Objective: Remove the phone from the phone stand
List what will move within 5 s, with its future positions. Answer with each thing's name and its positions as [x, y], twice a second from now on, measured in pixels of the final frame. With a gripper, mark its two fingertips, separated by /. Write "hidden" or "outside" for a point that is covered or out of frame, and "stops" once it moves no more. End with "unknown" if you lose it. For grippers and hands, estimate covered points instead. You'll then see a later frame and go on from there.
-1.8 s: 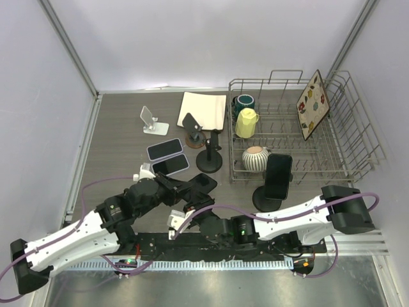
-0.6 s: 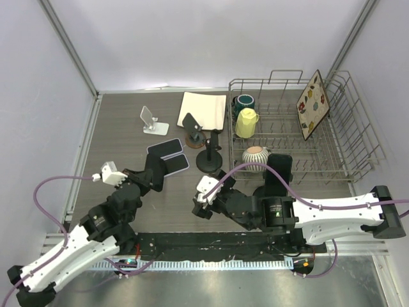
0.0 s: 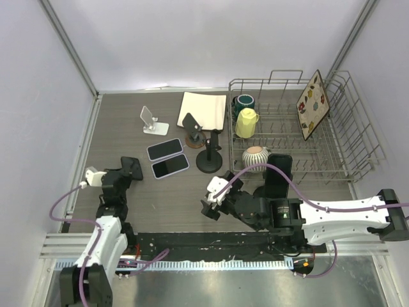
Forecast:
black phone: [132, 168] [127, 159] stops
black phone: [278, 177] [278, 177] [278, 177] [278, 177] [278, 177] [278, 177] [278, 177] [278, 177] [272, 177] [242, 177] [207, 168]
black round-base phone stand: [271, 191] [271, 191] [271, 191] [271, 191] [271, 191] [271, 191] [271, 191] [271, 191] [265, 192] [237, 191] [206, 183]
robot's left gripper: [126, 169]/[127, 167] [121, 160]/[121, 158] [127, 161]/[126, 149] [113, 171]/[117, 152] [111, 149]/[128, 134] [128, 150]/[150, 146] [131, 155]/[154, 153] [132, 155]/[155, 154] [132, 155]/[155, 154] [133, 155]/[156, 154] [137, 156]/[159, 156]
robot's right gripper: [202, 200]/[217, 178] [213, 195]/[229, 172] [212, 190]/[230, 166] [216, 172]/[237, 153] [233, 141]/[258, 130] [257, 144]/[284, 143] [268, 149]/[296, 151] [264, 158]/[289, 160] [261, 162]/[283, 161] [217, 172]/[233, 160] [178, 170]/[186, 153]

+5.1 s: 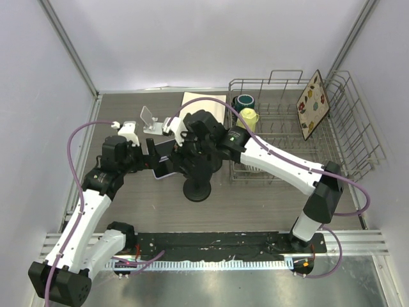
black phone: [197, 166] [197, 166] [197, 166] hidden hidden hidden hidden [202, 171] stops
black round-base phone stand: [197, 180] [197, 180] [197, 180] [197, 180] hidden hidden hidden [204, 188] stops
robot's left gripper: [138, 156]/[160, 156] [143, 156]/[164, 157] [141, 155]/[162, 156] [137, 155]/[159, 154] [137, 155]/[159, 154] [137, 155]/[159, 155] [140, 155]/[161, 156] [159, 157]/[176, 160] [185, 168]/[200, 177] [193, 169]/[206, 180] [205, 172]/[207, 174]
robot's right gripper: [174, 170]/[181, 152] [175, 172]/[183, 152] [178, 173]/[190, 149] [174, 175]/[191, 155] [175, 166]/[189, 153] [179, 164]/[189, 155] [185, 159]/[190, 156] [201, 162]/[204, 160] stops

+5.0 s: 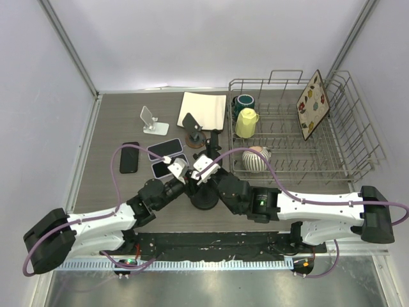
black phone: [202, 173] [202, 172] [199, 171] [196, 171] [193, 170] [190, 169] [186, 169] [181, 168] [183, 168] [190, 169] [194, 169]
black round-base phone stand: [204, 189] [205, 189] [203, 190] [200, 191] [198, 191] [195, 191] [192, 191] [182, 191] [185, 190] [194, 188] [199, 187]
robot's left gripper: [204, 171]/[207, 174] [208, 173]/[208, 174] [202, 172]/[202, 172] [198, 173]/[199, 174] [195, 171]/[197, 172] [194, 171]/[196, 172] [190, 171]/[192, 171] [188, 170]/[189, 171] [191, 169]/[192, 170] [187, 164]/[197, 171] [196, 169]/[200, 172]

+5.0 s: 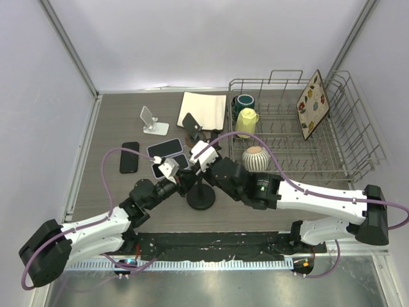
black phone: [194, 169] [194, 169] [193, 169] [192, 169] [191, 169] [190, 170] [187, 170] [184, 170] [198, 169] [221, 168] [231, 164]
black round-base phone stand: [199, 187] [200, 187] [199, 187] [199, 187] [197, 188] [194, 190] [190, 191] [184, 192] [183, 191] [184, 187] [199, 180]
robot's left gripper: [198, 171]/[200, 172] [199, 172]/[199, 173] [198, 173]/[198, 173] [197, 173]/[198, 173] [196, 173]/[197, 173] [194, 173]/[195, 174] [192, 173]/[193, 174] [188, 173]/[189, 174] [172, 166]/[173, 166] [182, 165]/[183, 166] [202, 162]/[203, 163]
robot's right gripper: [200, 165]/[203, 162] [197, 163]/[203, 158] [191, 162]/[200, 153] [193, 158]/[195, 155] [193, 163]/[195, 160] [195, 163]/[199, 161] [197, 162]/[201, 161] [198, 160]/[202, 159] [225, 153]/[229, 152] stops

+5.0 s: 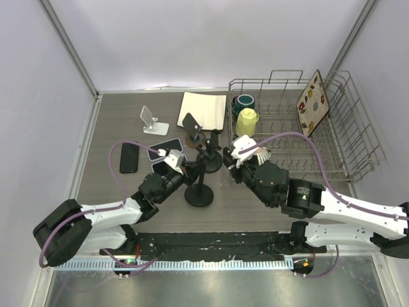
black phone: [231, 164] [240, 163] [233, 158] [211, 130] [193, 126] [182, 124] [178, 129] [172, 132] [156, 128] [161, 167] [150, 180]
black round-base phone stand: [201, 180] [209, 180] stops
robot's left gripper: [203, 162]/[204, 162] [201, 165]/[208, 172] [182, 160]/[199, 173] [172, 137]/[194, 150] [170, 133]/[192, 152] [166, 132]/[187, 147] [175, 140]/[177, 142] [171, 145]/[172, 146] [154, 138]/[155, 138] [163, 179]/[164, 178] [151, 187]/[152, 186]
robot's right gripper: [225, 155]/[228, 152] [235, 154]/[239, 152] [226, 150]/[230, 147] [207, 116]/[211, 115] [193, 110]/[196, 110] [183, 118]/[186, 118] [182, 120]/[185, 120] [191, 111]/[203, 117] [224, 108]/[239, 109] [248, 125]/[269, 123] [257, 129]/[280, 127]

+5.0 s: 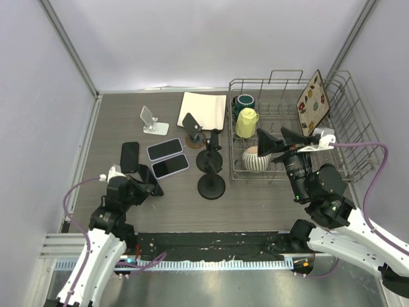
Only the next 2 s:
black phone: [150, 180] [145, 185] stops
robot's left gripper: [152, 187]/[152, 186] [148, 193]/[153, 185] [130, 185]/[143, 169] [79, 165]/[100, 153] [53, 171]/[79, 158]
robot's right gripper: [257, 129]/[280, 127] [262, 130]/[286, 129] [273, 131]/[299, 131] [307, 134]/[336, 138] [315, 140]/[343, 145]

